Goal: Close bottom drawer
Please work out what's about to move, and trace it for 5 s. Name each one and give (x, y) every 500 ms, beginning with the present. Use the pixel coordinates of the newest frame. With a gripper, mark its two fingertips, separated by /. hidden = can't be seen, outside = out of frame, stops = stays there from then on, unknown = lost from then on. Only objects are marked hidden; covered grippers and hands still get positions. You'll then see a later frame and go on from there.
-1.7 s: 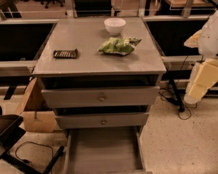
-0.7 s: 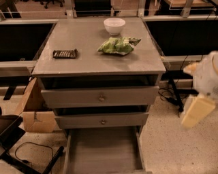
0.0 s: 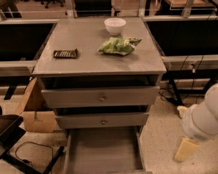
robot gripper with yellow fingers: (178, 108)/(177, 160) (178, 124)/(176, 171) (174, 135)/(172, 173) (168, 143)/(167, 173) (161, 151)/(161, 173) (157, 153)/(159, 173) outside outside outside outside outside

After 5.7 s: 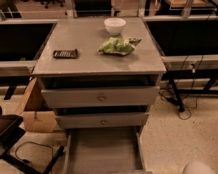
grey wooden drawer: (105, 153) (105, 152) (105, 151) (104, 149) (104, 146) (104, 144) (104, 141) (104, 141) (104, 140) (104, 138) (104, 137)
robot gripper with yellow fingers: outside outside outside outside (114, 172)/(114, 173) (112, 170)/(112, 172) (110, 168)/(110, 170) (109, 167)/(109, 169) (108, 165)/(108, 168) (107, 162)/(107, 165) (106, 160)/(106, 163)

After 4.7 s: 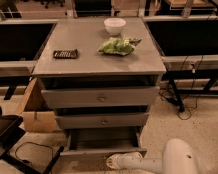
grey wooden drawer: (104, 138) (104, 137) (104, 136) (104, 135) (104, 134) (103, 133) stops
robot gripper with yellow fingers: (107, 161)/(107, 164) (106, 160)/(106, 162) (106, 157)/(106, 160) (105, 156)/(105, 158) (105, 155)/(105, 157) (105, 153)/(105, 156) (105, 152)/(105, 155) (104, 151)/(105, 156) (104, 151)/(106, 158) (105, 150)/(110, 166) (106, 150)/(110, 166)

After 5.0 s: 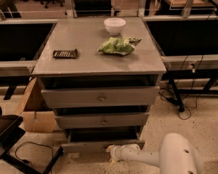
robot gripper with yellow fingers: (106, 150)/(110, 166) (104, 151)/(105, 159) (103, 151)/(103, 156) (103, 152)/(103, 155) (103, 152)/(103, 155) (103, 152)/(103, 155) (103, 152)/(103, 155) (108, 152)/(108, 155) (115, 152)/(116, 156) (119, 151)/(119, 155) (117, 151)/(117, 155)

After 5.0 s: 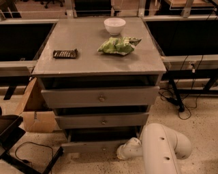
grey wooden drawer: (103, 132) (103, 129) (104, 127) (103, 127) (103, 125) stops
robot gripper with yellow fingers: (117, 151)/(117, 155) (115, 148)/(115, 152) (111, 144)/(111, 148) (111, 143)/(112, 148) (110, 141)/(111, 146) (110, 140)/(113, 152) (109, 140)/(117, 158) (113, 142)/(118, 155) (116, 144)/(118, 153) (125, 149)/(125, 153) (133, 151)/(133, 154)

